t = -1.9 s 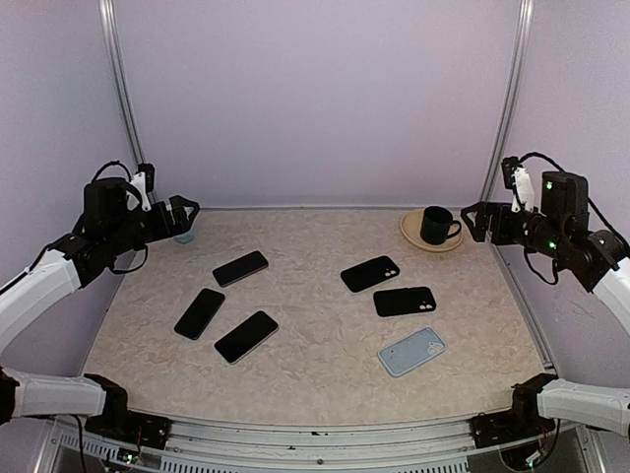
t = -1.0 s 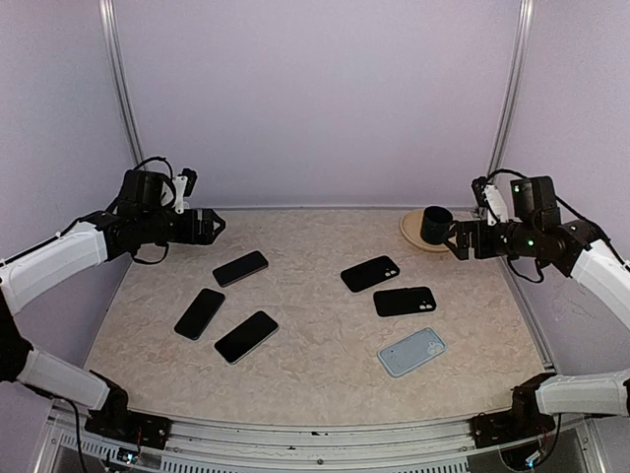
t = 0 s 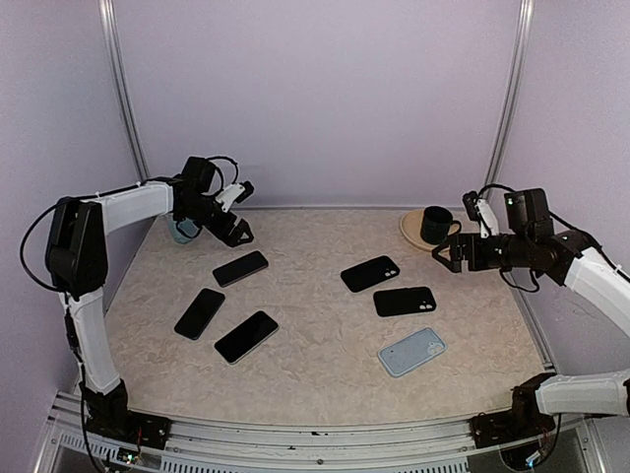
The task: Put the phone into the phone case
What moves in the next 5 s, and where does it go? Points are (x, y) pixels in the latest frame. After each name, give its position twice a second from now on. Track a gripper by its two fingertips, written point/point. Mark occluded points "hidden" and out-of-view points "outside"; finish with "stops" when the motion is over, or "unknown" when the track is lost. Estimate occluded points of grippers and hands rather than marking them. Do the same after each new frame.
black phone: (240, 268) (240, 268) (240, 268) (240, 269) (241, 269) (254, 272) (273, 277) (281, 282) (287, 287) (293, 293) (300, 299)
robot's left gripper: (231, 224)/(252, 240) (236, 255)/(255, 271) (237, 256)/(255, 272) (244, 258)/(259, 273) (247, 260)/(261, 273) (259, 261)/(273, 275) (283, 268)/(297, 283) (288, 272)/(302, 286) (299, 280)/(313, 295) (311, 288)/(325, 304) (305, 290)/(324, 315)
robot's right gripper: (434, 253)/(464, 251) (431, 261)/(460, 259) (428, 265)/(457, 264) (428, 266)/(457, 265) (429, 265)/(457, 264) (428, 266)/(457, 266) (426, 268)/(454, 269) (425, 267)/(453, 268) (421, 265)/(449, 267) (397, 270)/(423, 272) (384, 274)/(411, 274)

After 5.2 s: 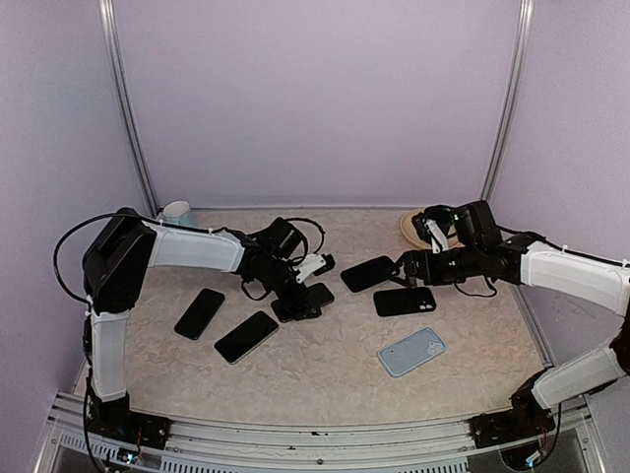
robot's left gripper: (301, 289)/(318, 315) (288, 282)/(305, 308) (294, 290)/(309, 314) (299, 291)/(313, 315) (302, 293)/(313, 313) (302, 292)/(314, 312) (302, 292)/(315, 311) (301, 292)/(314, 310) (309, 289)/(310, 290) (297, 277)/(313, 303) (306, 271)/(320, 298)
robot's right gripper: (387, 275)/(415, 274) (392, 276)/(420, 273) (395, 282)/(423, 278) (396, 282)/(425, 278) (398, 283)/(428, 278) (400, 275)/(430, 271) (394, 247)/(425, 246) (385, 252)/(415, 251) (383, 256)/(410, 256) (379, 257)/(406, 256) (378, 260)/(405, 258)

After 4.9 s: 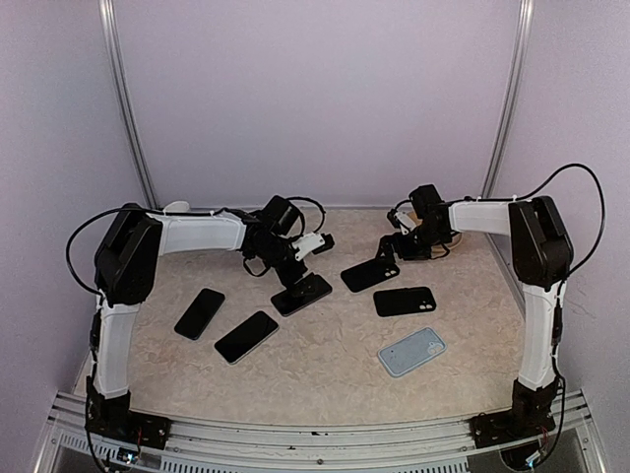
robot's left gripper: (302, 266)/(317, 293) (307, 277)/(321, 303) (311, 278)/(321, 297) (306, 276)/(321, 301) (296, 276)/(311, 299) (302, 279)/(315, 301) (305, 280)/(315, 298) (306, 281)/(318, 298) stops
robot's right gripper: (378, 260)/(405, 258) (378, 261)/(405, 259) (379, 261)/(405, 258) (379, 256)/(407, 253) (379, 256)/(406, 253) (378, 256)/(405, 253) (378, 255)/(404, 252) (378, 261)/(404, 257) (374, 262)/(400, 260) (368, 264)/(393, 261) (361, 267)/(386, 264)

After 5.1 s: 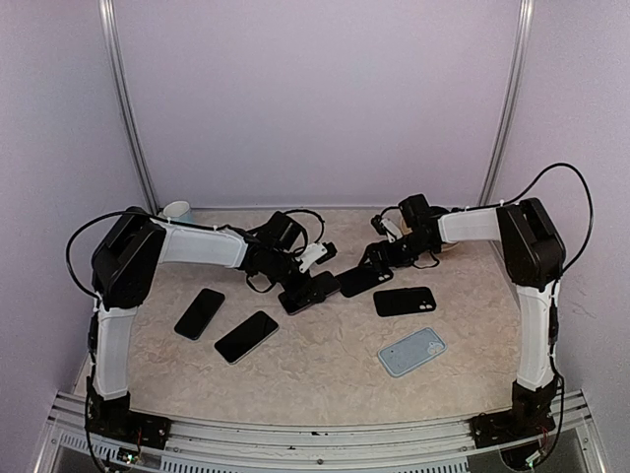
black phone: (309, 293) (312, 287) (318, 283) (321, 289) (322, 292) (320, 296) (323, 296) (328, 293) stops
black phone case: (363, 279) (347, 292) (344, 295) stops
robot's left gripper: (310, 281)/(323, 299) (313, 274)/(326, 293) (320, 270)/(332, 291) (323, 278)/(334, 298) (324, 280)/(335, 301) (321, 286)/(332, 307) (321, 283)/(332, 304) (330, 281)/(341, 301) (328, 276)/(345, 303) (306, 259)/(335, 276) (285, 295)/(315, 286)
robot's right gripper: (360, 268)/(384, 265) (346, 277)/(369, 277) (349, 268)/(372, 271) (353, 270)/(376, 274) (343, 278)/(365, 283) (342, 278)/(364, 283) (353, 269)/(375, 275) stops

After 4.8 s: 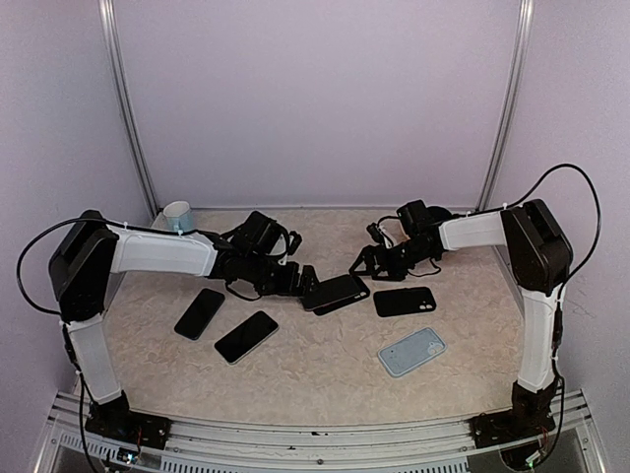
black phone: (329, 293) (329, 293) (329, 293) (329, 293) (329, 293) (328, 293) (326, 292) (324, 291) (322, 290) (318, 286) (314, 281)
robot's left gripper: (288, 289)/(320, 289) (294, 286)/(319, 271) (295, 288)/(319, 268) (295, 303)/(318, 283) (301, 306)/(321, 284) (303, 307)/(319, 286) (303, 308)/(318, 287) (301, 305)/(313, 287) (304, 298)/(311, 288) (307, 291)/(308, 289) (304, 280)/(305, 278)
robot's right gripper: (351, 273)/(373, 278) (352, 273)/(375, 276) (342, 273)/(365, 272) (338, 275)/(361, 275) (335, 285)/(357, 284) (332, 286)/(354, 286) (328, 288)/(350, 287) (326, 289)/(348, 287) (325, 289)/(347, 287) (324, 289)/(346, 288) (337, 272)/(360, 273)

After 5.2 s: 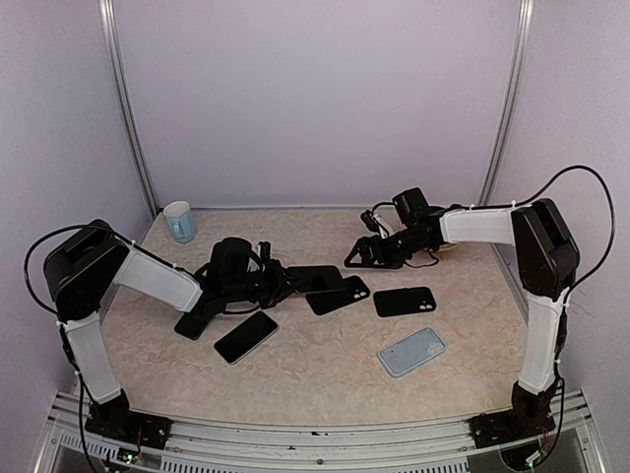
black phone: (312, 279) (318, 282) (324, 286) (328, 288) stops
robot's left gripper: (303, 282)/(304, 280) (311, 279)/(313, 278) (315, 287)/(317, 285) (316, 291)/(318, 289) stops
robot's right gripper: (345, 264)/(369, 266) (344, 275)/(368, 277) (338, 285)/(362, 285) (332, 289)/(356, 289) stops

